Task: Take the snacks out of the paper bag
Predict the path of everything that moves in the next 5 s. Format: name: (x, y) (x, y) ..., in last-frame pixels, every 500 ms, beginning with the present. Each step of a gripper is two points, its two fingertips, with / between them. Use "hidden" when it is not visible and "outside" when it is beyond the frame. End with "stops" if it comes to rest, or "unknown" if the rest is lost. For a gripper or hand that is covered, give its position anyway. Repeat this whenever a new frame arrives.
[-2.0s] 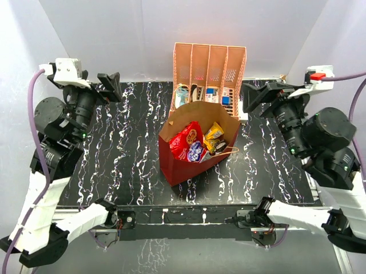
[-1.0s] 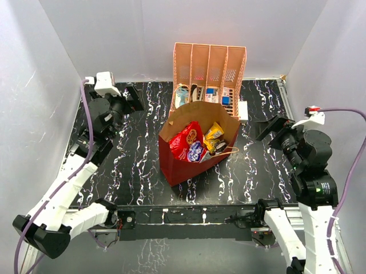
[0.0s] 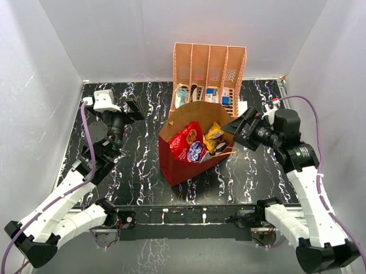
red paper bag: (196, 143) (196, 143) (196, 143) (196, 143) (196, 143) (196, 142) (194, 140) (205, 147) (224, 149) (222, 151) (218, 153)
red cookie packet: (188, 145) (188, 145) (188, 145) (188, 145) (188, 145) (188, 144) (187, 142) (199, 150) (218, 152) (216, 154) (213, 156)
purple candy packet: (221, 147) hidden hidden (221, 147) (221, 147) (221, 146) (220, 144) (228, 144) hidden hidden (237, 143)
left gripper: (140, 97)/(128, 99) (142, 96)/(132, 97) (144, 99)/(136, 99) (144, 98)/(136, 100) (144, 98)/(136, 100) (144, 98)/(136, 100) (144, 98)/(136, 100) (151, 101)/(143, 100) (164, 101)/(150, 93) (174, 109)/(162, 95) (183, 117)/(174, 97)
right gripper: (222, 128)/(233, 136) (207, 145)/(224, 151) (212, 142)/(227, 155) (222, 140)/(230, 151) (224, 134)/(228, 144) (222, 133)/(227, 143) (224, 133)/(231, 142) (246, 129)/(251, 140) (255, 122)/(256, 126) (248, 123)/(251, 130) (240, 124)/(246, 134)

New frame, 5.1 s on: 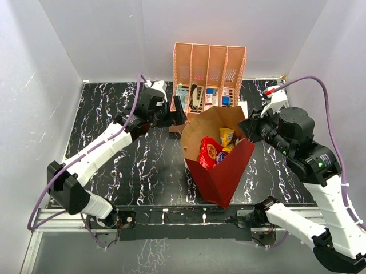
red paper bag: (217, 153) (219, 152) (220, 151) (217, 151) (216, 152) (210, 155) (210, 156) (212, 157) stops
red cookie packet: (213, 157) (214, 156) (214, 155) (214, 158) (215, 160) (205, 163) (203, 166) (205, 167) stops
purple candy packet: (237, 143) (238, 142) (238, 140) (230, 139) hidden (215, 139) stops
left gripper: (186, 119)/(177, 97) (183, 119)/(177, 105) (188, 120)/(186, 119) (181, 137)/(179, 134) (174, 151)/(172, 149) (176, 159)/(174, 156) (183, 168)/(181, 166) (180, 176)/(178, 173) (175, 159)/(169, 147) (183, 149)/(175, 129) (195, 159)/(191, 140)
right gripper: (238, 124)/(245, 135) (245, 123)/(249, 132) (255, 121)/(256, 127) (231, 117)/(235, 123) (210, 128)/(214, 131) (210, 116)/(214, 119) (217, 102)/(222, 108) (217, 110)/(221, 115) (217, 119)/(221, 123) (222, 119)/(225, 123) (225, 118)/(229, 122)

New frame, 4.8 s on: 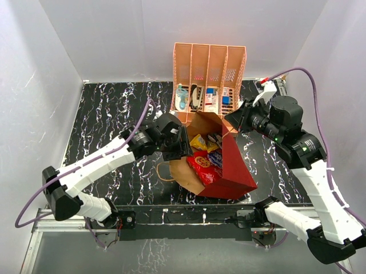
red paper bag: (212, 159) (212, 159) (214, 160) (214, 159) (214, 157) (214, 155) (211, 154) (216, 153) stops
red cookie packet: (206, 168) (208, 167) (210, 165) (211, 161) (208, 153) (206, 144) (203, 132) (205, 118) (170, 90) (164, 94) (126, 99)
purple candy packet: (215, 140) (217, 140) (219, 139) (220, 139) hidden hidden hidden (224, 148) stops
left gripper: (192, 155)/(186, 134) (201, 163)/(199, 149) (204, 159)/(204, 149) (202, 150)/(202, 146) (203, 139)/(201, 133) (203, 128)/(200, 121) (205, 114)/(201, 106) (206, 97)/(201, 89) (175, 58)/(170, 52) (170, 69)/(165, 66) (131, 80)/(126, 80)
right gripper: (224, 117)/(228, 122) (226, 119)/(231, 124) (227, 121)/(232, 127) (231, 126)/(236, 132) (234, 127)/(239, 134) (238, 129)/(242, 135) (240, 131)/(245, 138) (246, 133)/(250, 142) (246, 134)/(250, 142) (244, 134)/(248, 142) (242, 134)/(247, 142)

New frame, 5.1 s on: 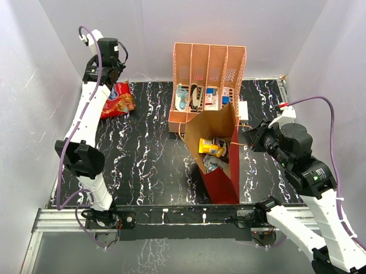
red paper bag: (215, 152) (215, 152) (215, 152) (221, 156) (228, 157) (222, 161) (214, 170) (215, 169) (216, 169) (210, 167) (206, 162)
red cookie packet: (116, 100) (104, 98) stops
purple candy packet: (223, 148) (224, 147) (224, 146) (228, 147) hidden hidden hidden (218, 153) (218, 153) (208, 154) (194, 155)
left gripper: (121, 83)/(116, 83) (158, 94)/(144, 80) (208, 110)/(198, 87) (205, 125)/(204, 107) (196, 128)/(194, 110) (194, 137)/(190, 114) (187, 151)/(181, 128) (185, 156)/(180, 132) (179, 166)/(174, 148) (175, 164)/(172, 159) (176, 166)/(173, 163)
right gripper: (242, 134)/(246, 142) (238, 134)/(243, 141) (236, 133)/(241, 140) (248, 125)/(251, 134) (248, 119)/(252, 127) (234, 132)/(240, 140) (226, 148)/(232, 153) (229, 140)/(235, 146) (227, 134)/(233, 139) (217, 123)/(222, 127) (214, 115)/(218, 118)

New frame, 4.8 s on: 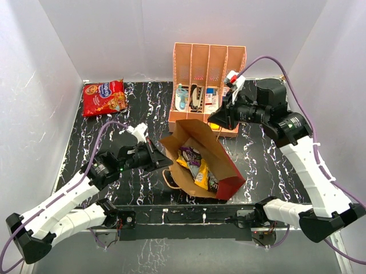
red paper bag: (202, 162) (213, 162) (208, 172) stops
purple candy packet: (191, 156) (201, 154) (200, 158) (200, 158) (200, 158) hidden hidden hidden hidden hidden (193, 152)
left gripper: (173, 163)/(170, 160) (181, 171)/(179, 168) (169, 176)/(161, 158) (177, 169)/(165, 155) (194, 174)/(187, 159) (209, 167)/(201, 155) (208, 164)/(196, 151) (204, 162)/(193, 151) (200, 160)/(193, 151) (197, 158)/(193, 152) (187, 151)/(185, 147)
right gripper: (208, 119)/(212, 122) (225, 106)/(230, 110) (208, 135)/(212, 137) (206, 134)/(209, 136) (207, 132)/(210, 135) (208, 131)/(212, 134) (210, 131)/(213, 134) (210, 132)/(214, 135) (212, 133)/(216, 136) (214, 134)/(217, 137) (215, 135)/(218, 138)

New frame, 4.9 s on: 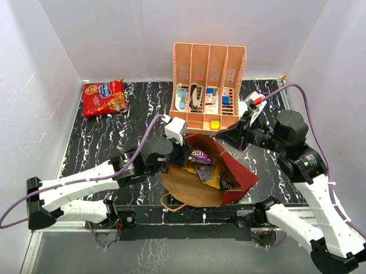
purple candy packet: (199, 156) (156, 126) hidden (124, 104) (120, 112) (119, 120) stops
left gripper: (193, 155)/(191, 151) (149, 128)/(146, 124) (138, 111)/(134, 108) (133, 105)/(129, 103) (120, 110)/(116, 110) (129, 104)/(120, 92) (141, 100)/(129, 79) (163, 128)/(147, 116) (186, 169)/(176, 154) (199, 178)/(194, 163) (207, 175)/(199, 161)

